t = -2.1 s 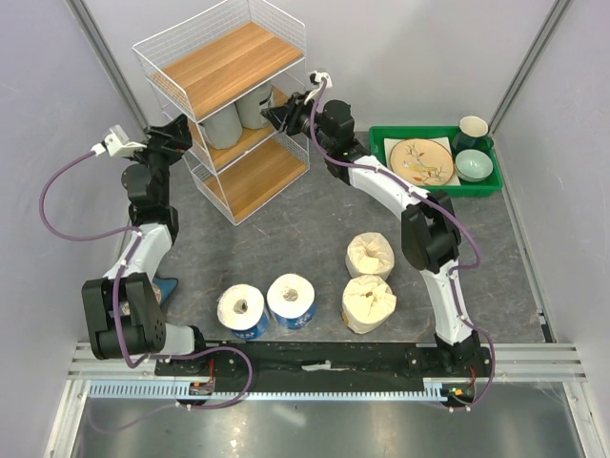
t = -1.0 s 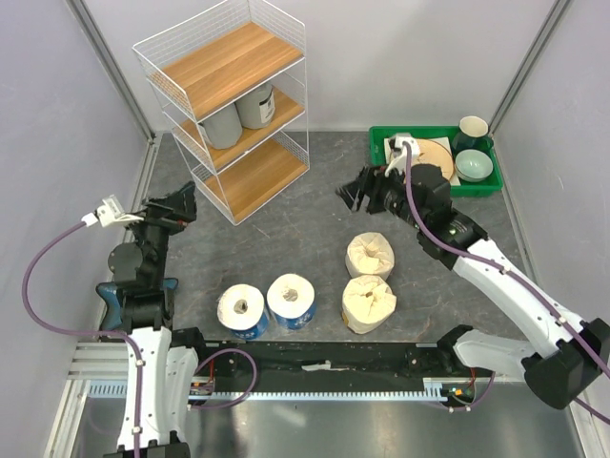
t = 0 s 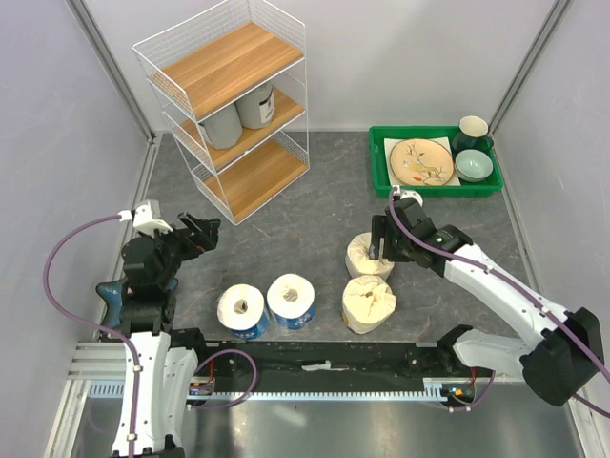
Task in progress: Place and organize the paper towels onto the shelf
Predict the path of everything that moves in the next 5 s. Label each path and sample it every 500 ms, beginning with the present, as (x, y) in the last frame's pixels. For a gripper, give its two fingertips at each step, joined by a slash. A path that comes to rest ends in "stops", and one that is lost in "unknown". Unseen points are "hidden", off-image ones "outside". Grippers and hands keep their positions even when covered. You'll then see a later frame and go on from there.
cream-wrapped paper roll: (370, 258) (357, 247) (308, 200) (277, 166) (275, 156) (276, 161) (275, 161) (275, 160) (267, 157) stops
robot's right gripper: (371, 252)/(398, 253) (374, 253)/(381, 253) (319, 195)/(325, 196) (291, 163)/(297, 164) (289, 152)/(294, 154) (288, 161)/(293, 162) (288, 160)/(295, 162) (285, 156)/(298, 159) (285, 153)/(301, 157) (340, 215)/(365, 214) (377, 282)/(404, 283)

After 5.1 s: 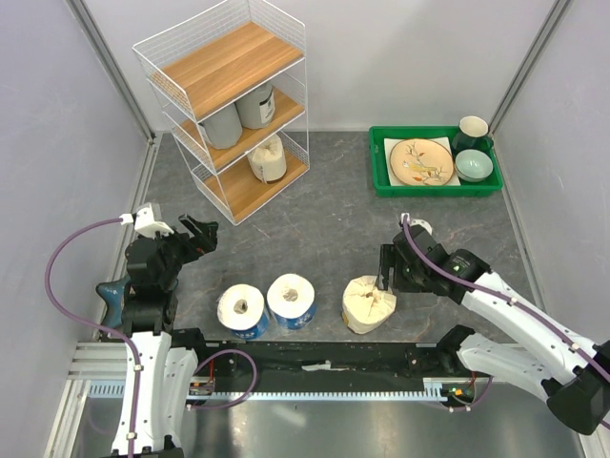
cream-wrapped paper roll: (368, 304) (368, 304) (368, 304) (357, 290) (294, 221) (258, 195) (250, 187) (248, 187) (247, 184) (243, 182) (242, 182)
robot's right gripper: (378, 284)/(405, 285) (376, 282)/(402, 284) (371, 295)/(394, 295) (374, 298)/(384, 298) (307, 222)/(317, 222) (268, 194)/(278, 195) (260, 188)/(269, 189) (254, 182)/(263, 184) (255, 184)/(268, 186) (253, 183)/(269, 185) (253, 179)/(270, 182)

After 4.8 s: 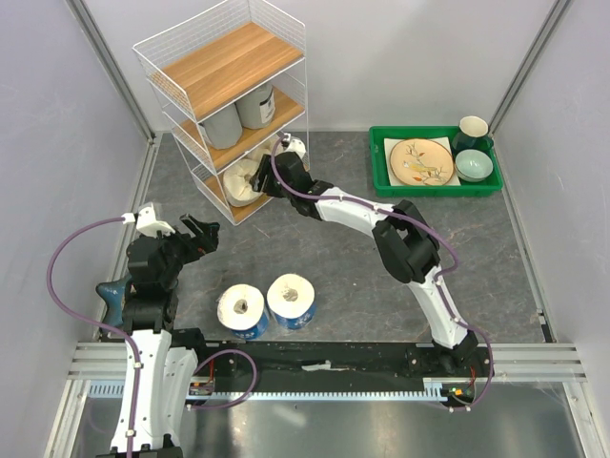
cream-wrapped paper roll: (267, 157) (267, 157) (267, 157) (267, 157) (267, 157) (267, 157) (267, 157) (267, 157) (267, 158) (274, 165) (295, 185)
cream-wrapped paper roll: (243, 182) (240, 181) (239, 181) (239, 181) (239, 181) (239, 181) (239, 181) (239, 181) (239, 181) (241, 184) (257, 195)
white wire shelf with wooden tiers: (229, 112) (229, 112) (229, 112) (229, 112) (229, 112) (229, 112) (229, 112) (229, 112) (229, 112) (238, 114) (266, 124)
grey-wrapped paper roll: (221, 123) (221, 123) (221, 123) (221, 123) (221, 123) (221, 123) (221, 123) (221, 123) (221, 123) (222, 126) (242, 137)
grey-wrapped paper roll with label: (254, 103) (254, 103) (254, 103) (254, 103) (254, 103) (254, 103) (254, 103) (254, 103) (254, 103) (260, 111) (286, 131)
robot's right gripper: (253, 181)/(270, 184) (254, 178)/(271, 181) (264, 184)/(283, 185) (303, 233)/(324, 228) (331, 189)/(353, 192) (307, 143)/(318, 150) (310, 149)/(325, 145) (297, 148)/(311, 142) (301, 138)/(305, 137) (310, 152)/(311, 152) (328, 186)/(328, 186)

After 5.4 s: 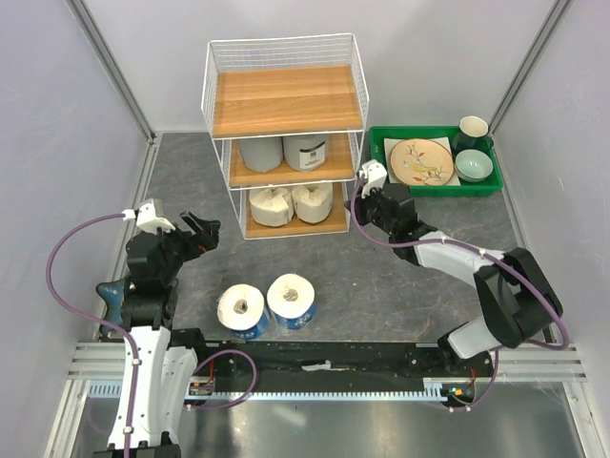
blue-wrapped paper roll: (292, 301) (292, 301) (292, 301) (292, 301) (292, 301) (293, 299) (289, 259) (289, 175) (306, 100) (312, 86) (319, 85)
robot's right gripper: (347, 203)/(348, 203) (360, 199)/(372, 195) (334, 254)/(347, 246) (304, 293)/(331, 279) (297, 290)/(324, 278) (297, 289)/(311, 282) (293, 269)/(304, 261) (309, 155)/(325, 149) (324, 80)/(342, 76) (327, 77)/(344, 75) (338, 77)/(355, 75)

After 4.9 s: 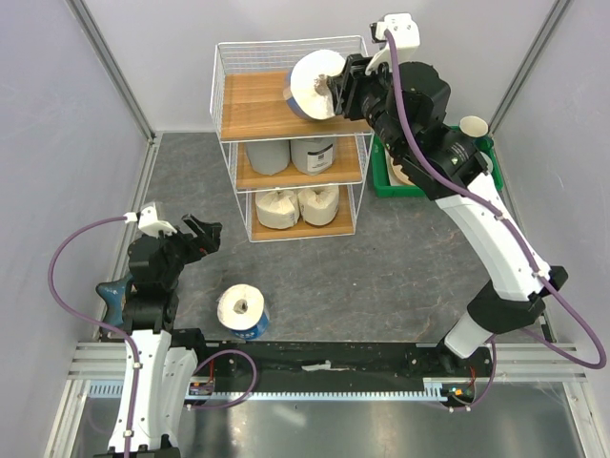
blue-wrapped paper roll: (317, 85) (322, 85) (322, 84) (319, 75) (315, 69) stops
blue-wrapped paper roll: (243, 311) (243, 311) (243, 311) (243, 311) (243, 311) (243, 311) (243, 311) (243, 311) (243, 312) (248, 281) (255, 173)
robot's right gripper: (334, 78)/(351, 76) (338, 78)/(356, 76) (337, 77)/(358, 75) (331, 70)/(359, 68) (312, 94)/(339, 86) (256, 275)/(273, 255) (251, 302)/(272, 288) (247, 308)/(269, 297) (247, 302)/(263, 295) (257, 287)/(264, 282) (272, 146)/(283, 142)

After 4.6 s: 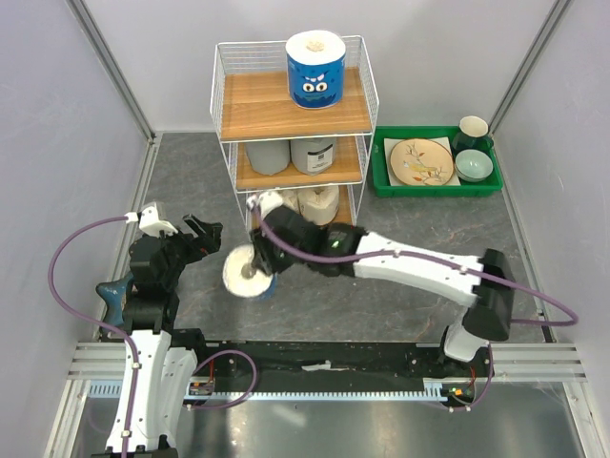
blue-wrapped paper roll: (250, 272) (256, 144) (262, 115) (259, 97) (259, 85) stops
robot's right gripper: (259, 261)/(267, 256) (271, 126)/(283, 121) (277, 104)/(289, 100) (279, 76)/(291, 74) (276, 69)/(288, 68) (275, 67)/(289, 66) (272, 67)/(297, 65) (283, 71)/(311, 67) (354, 123)/(391, 111) (352, 101)/(396, 95) (331, 49)/(374, 47)

